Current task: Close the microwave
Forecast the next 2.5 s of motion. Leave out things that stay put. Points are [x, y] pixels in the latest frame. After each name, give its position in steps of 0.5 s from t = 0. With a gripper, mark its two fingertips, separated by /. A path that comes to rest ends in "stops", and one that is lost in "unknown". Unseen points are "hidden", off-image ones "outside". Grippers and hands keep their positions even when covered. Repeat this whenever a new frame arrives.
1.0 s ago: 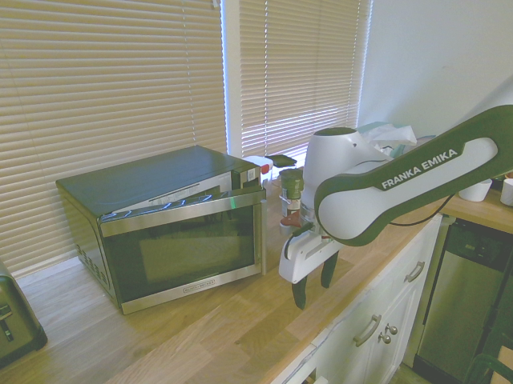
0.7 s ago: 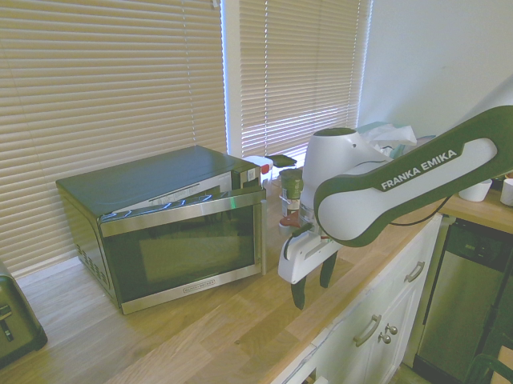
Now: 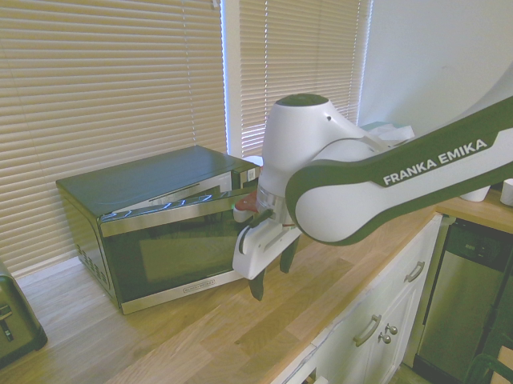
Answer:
black and steel microwave door: [186, 249] [186, 249] [186, 249] [175, 241] stops
white gripper with black fingers: [259, 300]/[285, 272] [238, 267]/[265, 243] [212, 244]/[242, 230] [202, 220]/[234, 209] [202, 219]/[233, 208] [217, 232]/[247, 217]

